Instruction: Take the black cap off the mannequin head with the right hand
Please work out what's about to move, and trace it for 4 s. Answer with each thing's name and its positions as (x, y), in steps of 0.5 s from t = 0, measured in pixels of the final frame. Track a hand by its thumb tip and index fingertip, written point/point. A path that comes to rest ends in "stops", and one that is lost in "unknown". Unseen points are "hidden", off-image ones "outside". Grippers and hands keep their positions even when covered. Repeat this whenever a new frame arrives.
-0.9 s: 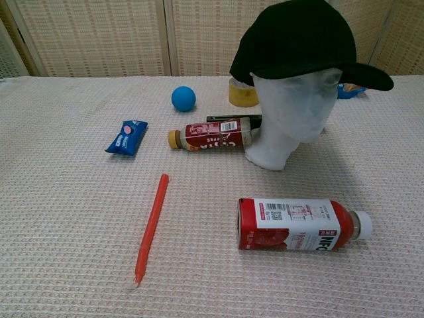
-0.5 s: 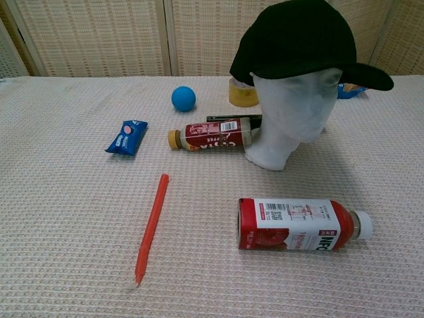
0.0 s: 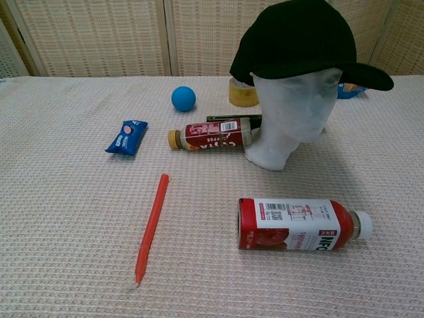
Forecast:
black baseball cap: (303, 45) (303, 45) (303, 45) (300, 41) (314, 17) (355, 4) (387, 72) (382, 111) (384, 140)
right robot hand: outside (419, 86)/(411, 38) (375, 100)/(369, 54) (367, 83)/(359, 66) (373, 32)/(366, 18) outside outside (386, 147)/(404, 134) outside

